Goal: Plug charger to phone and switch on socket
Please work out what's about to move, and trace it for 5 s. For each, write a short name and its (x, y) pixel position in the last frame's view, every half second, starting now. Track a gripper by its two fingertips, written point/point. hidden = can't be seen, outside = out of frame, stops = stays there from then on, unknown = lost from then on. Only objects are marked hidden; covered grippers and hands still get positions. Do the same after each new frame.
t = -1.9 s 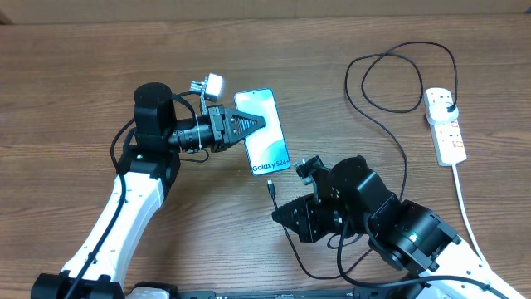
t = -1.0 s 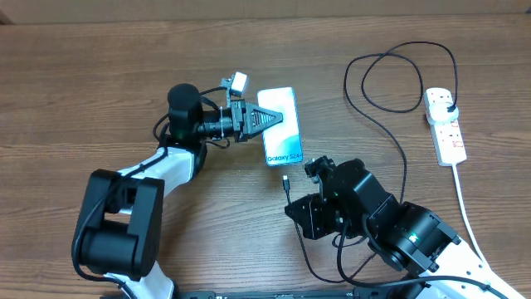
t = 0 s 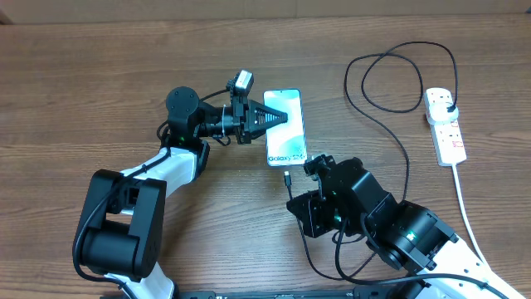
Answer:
robot's right gripper: (291, 205)/(291, 205) (296, 201)/(296, 201) (293, 200)/(294, 200) (294, 201)/(294, 201) (294, 200)/(294, 200) (295, 199)/(295, 199) (295, 199)/(295, 199) (296, 199)/(296, 199) (292, 191)/(292, 191) (291, 189)/(300, 185) (288, 194)/(290, 193)

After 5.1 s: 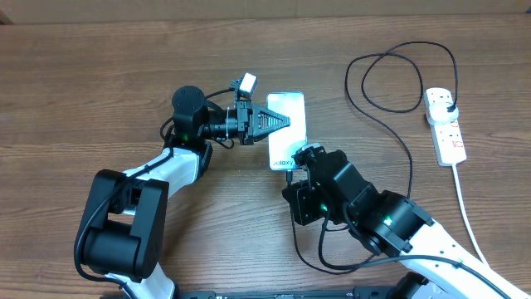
Galaxy smartphone: (287, 131) (288, 133) (289, 134) (289, 135) (290, 130) (290, 125) (309, 142) (296, 156) (251, 156) (252, 165) (256, 172)
black charger cable plug: (289, 176) (289, 178) (290, 179) (290, 180) (291, 176) (291, 172) (314, 184) (303, 193) (257, 193) (252, 204) (257, 210)
robot's left gripper: (290, 123)/(290, 122) (290, 123)/(290, 123) (292, 127)/(292, 127) (292, 127)/(292, 127) (289, 123)/(289, 123) (294, 118)/(294, 118) (307, 120)/(307, 120) (292, 144)/(292, 144) (246, 149)/(246, 148) (248, 156)/(251, 155) (255, 166)/(258, 166)
robot's right gripper: (287, 192)/(287, 192) (286, 187)/(288, 186) (284, 188)/(289, 187) (286, 189)/(287, 189) (284, 183)/(284, 183) (286, 173)/(291, 172) (291, 177)/(329, 167) (347, 178)/(395, 173) (346, 172)/(393, 167) (334, 166)/(380, 165) (320, 170)/(366, 169)

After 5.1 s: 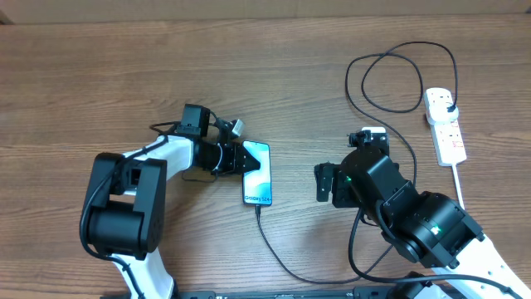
robot's left gripper: (255, 167)/(259, 166) (247, 163)/(257, 161) (239, 157)/(260, 153) (212, 132)/(250, 131) (152, 145)/(207, 152) (154, 143)/(208, 150) (154, 143)/(208, 150) (144, 148)/(201, 155) (124, 149)/(182, 149) (109, 157)/(169, 154) (109, 157)/(169, 155)
robot's right gripper: (320, 171)/(366, 169) (320, 171)/(366, 169) (318, 172)/(363, 171) (337, 170)/(340, 170) (438, 166)/(438, 166) (474, 138)/(474, 138) (469, 126)/(469, 126) (463, 127)/(463, 127) (462, 127)/(462, 127) (456, 124)/(456, 124) (457, 123)/(457, 123)

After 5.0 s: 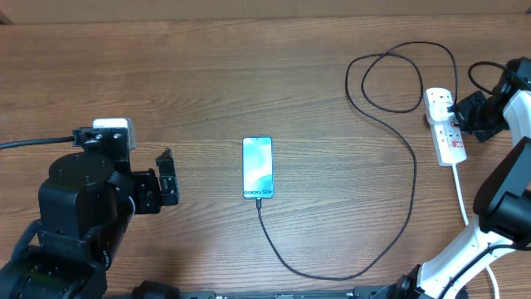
robot's left gripper: (109, 157)/(169, 155) (109, 157)/(169, 155) (109, 157)/(169, 155) (109, 157)/(169, 155) (109, 157)/(169, 155) (109, 157)/(169, 155) (71, 191)/(136, 180) (58, 270)/(124, 259) outside/(114, 290) outside outside
robot's right gripper: (457, 123)/(457, 123) (453, 125)/(453, 125) (461, 113)/(461, 113) (459, 120)/(459, 120) (458, 122)/(458, 122) (454, 125)/(454, 125) (517, 88)/(517, 88) outside outside outside outside

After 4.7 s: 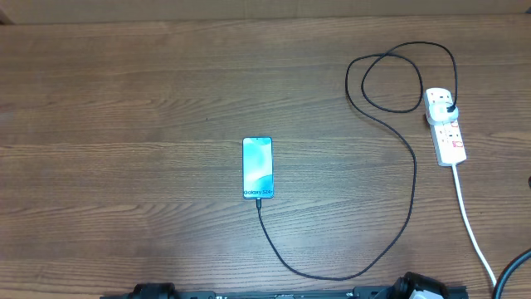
robot's left gripper: outside outside outside outside (112, 192)/(162, 185) (147, 176)/(189, 176) (153, 180)/(193, 179) stops
robot's right gripper: outside outside outside (527, 96)/outside outside outside outside outside outside outside (464, 180)/(491, 187)

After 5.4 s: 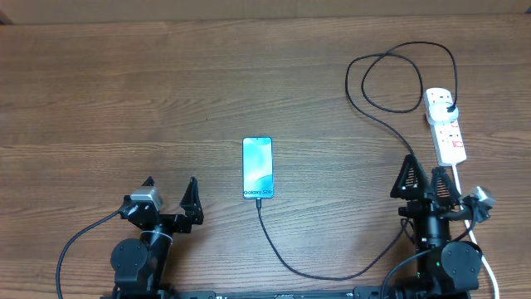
robot's right gripper: (409, 157)/(436, 169) (402, 162)/(429, 177) (403, 162)/(429, 177) (419, 161)/(444, 180) (417, 159)/(451, 175) (412, 160)/(451, 173) stops

